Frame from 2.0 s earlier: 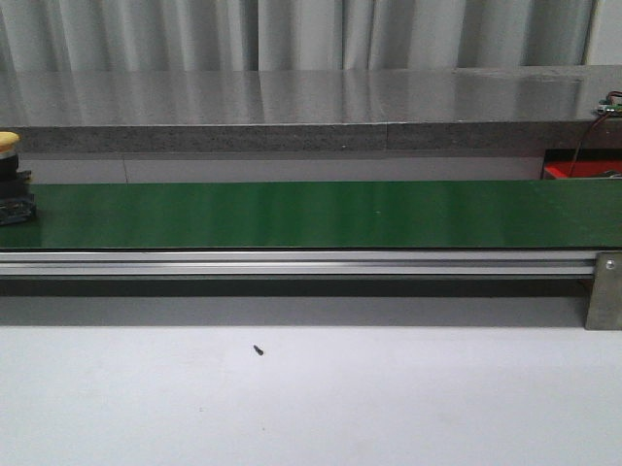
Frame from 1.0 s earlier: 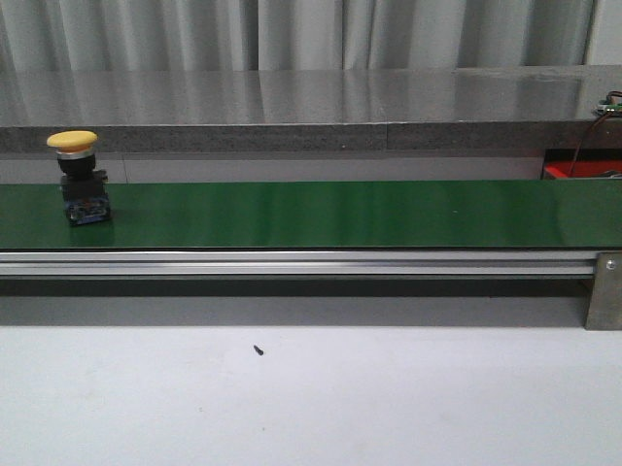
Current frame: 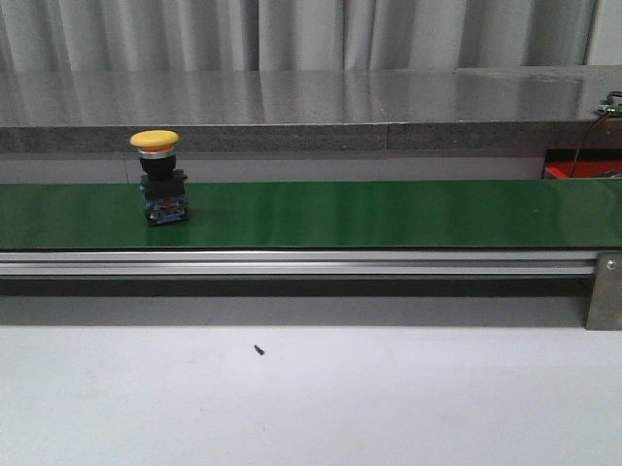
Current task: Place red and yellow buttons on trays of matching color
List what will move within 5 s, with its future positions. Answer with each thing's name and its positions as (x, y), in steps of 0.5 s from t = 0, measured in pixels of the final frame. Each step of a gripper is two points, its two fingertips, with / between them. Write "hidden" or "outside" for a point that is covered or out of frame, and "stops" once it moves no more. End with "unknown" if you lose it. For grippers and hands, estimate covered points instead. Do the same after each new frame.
yellow push button: (160, 178) (201, 177) (243, 177) (282, 177) (323, 177) (364, 176) (402, 176) (444, 175) (487, 174) (532, 174) (558, 174)
yellow push button: hidden hidden hidden hidden (5, 181) (27, 175) (62, 174) (101, 174) (141, 173) (181, 173) (221, 173)
robot's right gripper: outside outside outside outside outside outside outside outside (573, 88)/outside (523, 135)/(572, 139) (536, 160)/(565, 162)

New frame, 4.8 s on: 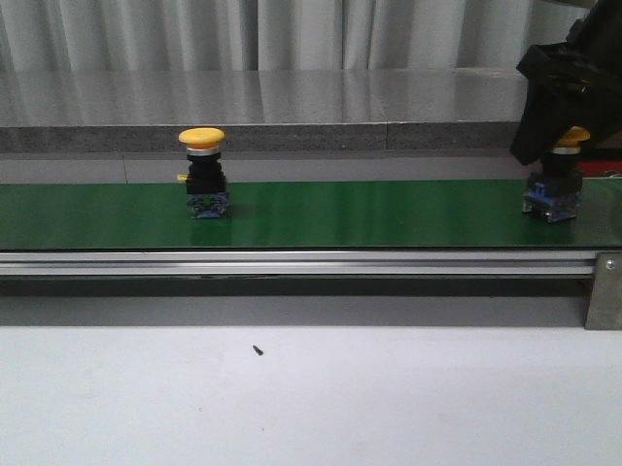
yellow push button: (205, 173) (245, 172) (285, 172) (325, 172) (364, 171) (406, 171) (448, 170) (490, 170) (555, 160) (620, 150) hidden
robot's right gripper: (530, 158)/(566, 160) (579, 129)/(609, 133) outside outside outside outside (536, 103)/(583, 102) (493, 136)/(537, 136) (499, 163)/(525, 163) (620, 122)/outside outside

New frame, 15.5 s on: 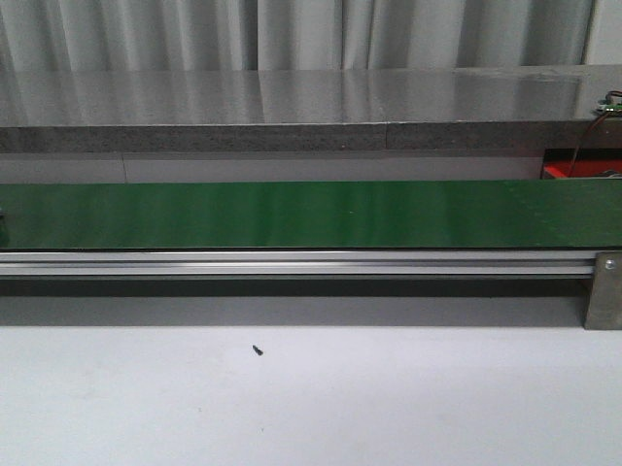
red push button: hidden (16, 181) (45, 180) (83, 180) (126, 180) (169, 180) (213, 179) (253, 179) (293, 178) (334, 178) (377, 178)

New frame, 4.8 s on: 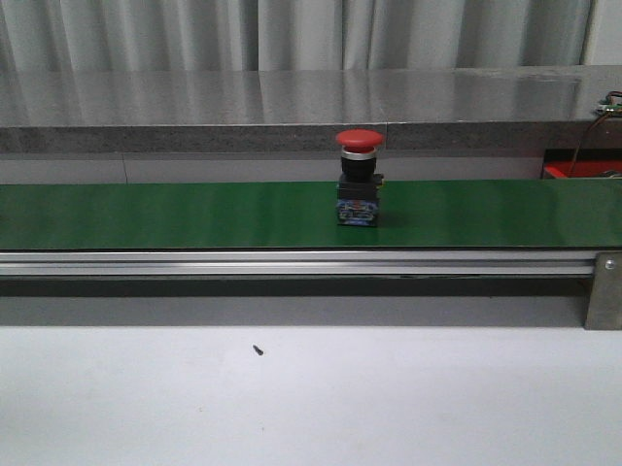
red push button: (360, 178) (402, 178) (445, 177) (489, 177) (525, 177) (559, 177) (605, 78) hidden hidden hidden hidden
red push button: hidden hidden (29, 183) (67, 183) (108, 182) (149, 182) (192, 182) (235, 181) (277, 181) (318, 181) (359, 181)
robot's right gripper: outside outside outside (538, 125)/(589, 130) (523, 160)/(574, 162) (533, 158)/(563, 159) (614, 40)/outside outside outside (615, 161)/outside outside

